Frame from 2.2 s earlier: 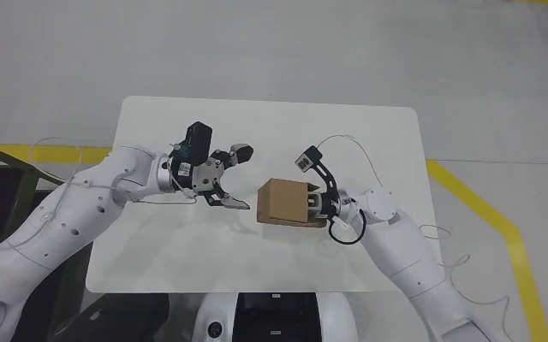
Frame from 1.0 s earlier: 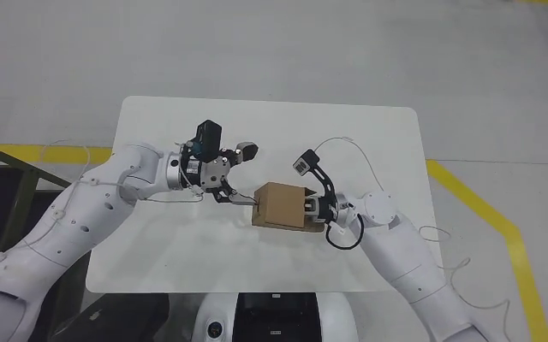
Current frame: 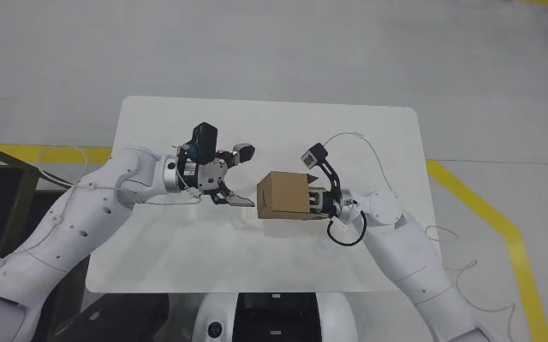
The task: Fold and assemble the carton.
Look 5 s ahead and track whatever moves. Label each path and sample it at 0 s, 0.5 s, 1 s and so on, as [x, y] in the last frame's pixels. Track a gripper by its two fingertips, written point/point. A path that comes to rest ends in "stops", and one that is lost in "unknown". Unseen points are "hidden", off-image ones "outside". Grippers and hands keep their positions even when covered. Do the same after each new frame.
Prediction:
brown cardboard carton: [288, 196] [282, 189] [277, 189] [276, 189] [275, 190] [275, 189] [272, 185] [266, 178] [258, 171] [262, 172] [263, 177]
robot's left gripper: [254, 149]/[252, 209] [257, 159]/[254, 221] [262, 157]/[260, 218] [264, 163]/[262, 216] [264, 164]/[262, 216] [266, 172]/[266, 205] [263, 169]/[262, 203] [251, 161]/[252, 195] [240, 155]/[243, 188] [242, 154]/[245, 188] [249, 160]/[250, 195]
robot's right gripper: [263, 196]/[263, 196] [258, 186]/[258, 186] [253, 188]/[253, 188] [252, 188]/[252, 188] [251, 187]/[251, 187] [250, 187]/[250, 188] [253, 181]/[256, 184] [273, 168]/[274, 172] [293, 169]/[293, 169] [282, 189]/[282, 189] [268, 189]/[268, 189]

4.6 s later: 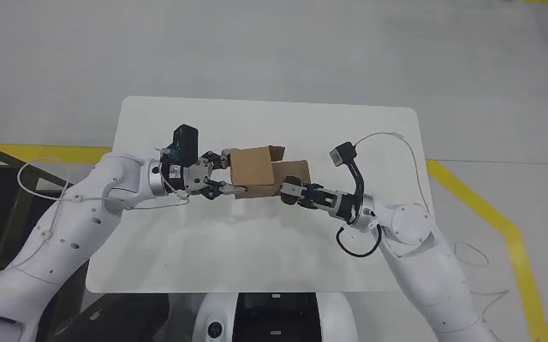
brown cardboard carton: [263, 173] [263, 179] [265, 184] [266, 186] [265, 187] [261, 178] [260, 174] [259, 178] [257, 180] stops
robot's right gripper: [280, 187]/[280, 187] [270, 187]/[270, 187] [277, 185]/[277, 185] [302, 155]/[302, 155] [275, 175]/[275, 175] [300, 164]/[300, 164] [298, 179]/[298, 179] [288, 183]/[288, 183] [285, 181]/[284, 181] stops

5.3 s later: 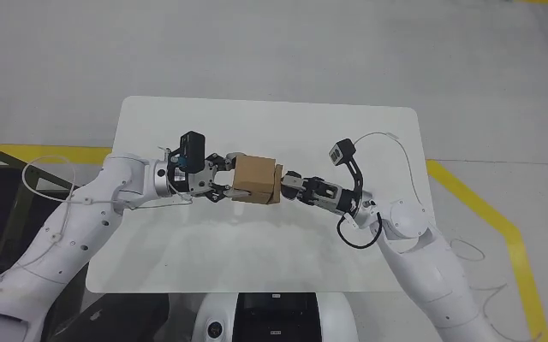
brown cardboard carton: [256, 180] [257, 181] [258, 181] [259, 180] [264, 178] [266, 177] [265, 174] [263, 172] [262, 172] stops
robot's left gripper: [249, 159]/[250, 194] [249, 160]/[251, 195] [250, 161]/[251, 196] [248, 159]/[251, 194] [247, 156]/[250, 191] [248, 156]/[251, 192] [243, 148]/[245, 209] [239, 144]/[241, 206] [236, 142]/[239, 204] [238, 143]/[241, 202] [242, 150]/[245, 194]
robot's right gripper: [281, 179]/[281, 181] [281, 181]/[281, 182] [282, 179]/[282, 179] [296, 170]/[288, 183] [292, 173]/[291, 187] [285, 181]/[285, 181] [288, 177]/[288, 178] stops

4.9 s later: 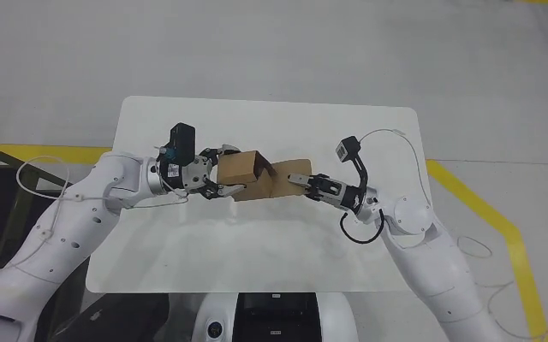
brown cardboard carton: [259, 176] [260, 174] [262, 170] [265, 163] [260, 166] [261, 165] [260, 166] [260, 166] [259, 167] [257, 186] [263, 200]
robot's left gripper: [242, 150]/[245, 194] [240, 144]/[242, 204] [232, 135]/[236, 196] [234, 143]/[237, 202] [242, 141]/[244, 199] [243, 145]/[245, 200] [246, 151]/[247, 196] [245, 152]/[247, 196] [241, 146]/[243, 192] [244, 150]/[245, 191] [234, 137]/[239, 186]
robot's right gripper: [288, 177]/[288, 177] [288, 175]/[288, 175] [294, 171]/[294, 171] [294, 168]/[294, 169] [289, 172]/[288, 172] [289, 170]/[289, 171] [288, 172]/[287, 172] [290, 168]/[287, 172] [339, 146]/[312, 174] [307, 156]/[295, 171] [300, 168]/[295, 184]

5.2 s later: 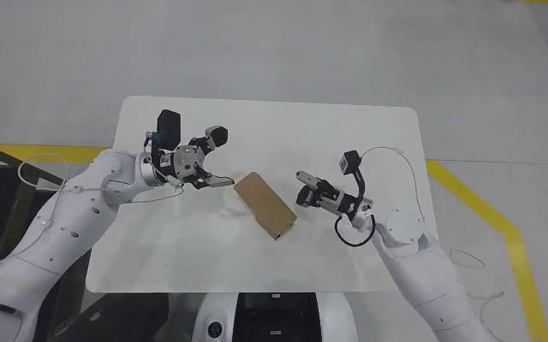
brown cardboard carton: [265, 205] [265, 205] [263, 204] [273, 214] [290, 228] [299, 230] [297, 228] [289, 208] [277, 193] [268, 190] [259, 188]
robot's left gripper: [227, 131]/[232, 186] [221, 131]/[228, 185] [219, 132]/[226, 186] [219, 133]/[227, 188] [222, 133]/[229, 189] [221, 131]/[229, 186] [219, 130]/[227, 185] [218, 131]/[226, 186] [212, 128]/[220, 182] [209, 128]/[216, 180] [215, 131]/[222, 183]
robot's right gripper: [299, 174]/[297, 193] [290, 205]/[295, 221] [282, 205]/[287, 222] [289, 210]/[296, 227] [308, 204]/[314, 225] [324, 203]/[327, 219] [301, 230]/[318, 236] [310, 225]/[310, 225] [306, 214]/[306, 214] [297, 215]/[297, 215] [294, 206]/[294, 207]

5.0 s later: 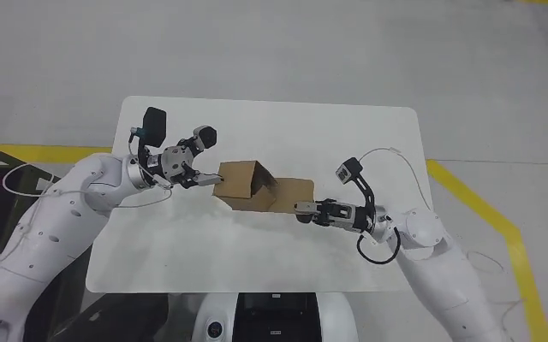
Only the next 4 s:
brown cardboard carton: [259, 188] [276, 185] [281, 187] [286, 189] [290, 187] [285, 185] [279, 182] [279, 177] [280, 172]
robot's left gripper: [215, 131]/[222, 183] [213, 130]/[221, 181] [225, 133]/[235, 184] [244, 135]/[256, 183] [253, 137]/[264, 184] [257, 132]/[268, 179] [219, 106]/[238, 151] [214, 119]/[225, 168] [226, 133]/[231, 193]
robot's right gripper: [294, 206]/[294, 207] [300, 201]/[300, 201] [310, 202]/[310, 202] [308, 207]/[309, 207] [308, 206]/[309, 206] [306, 204]/[306, 205] [304, 204]/[304, 204] [302, 208]/[302, 208] [315, 195]/[315, 195]

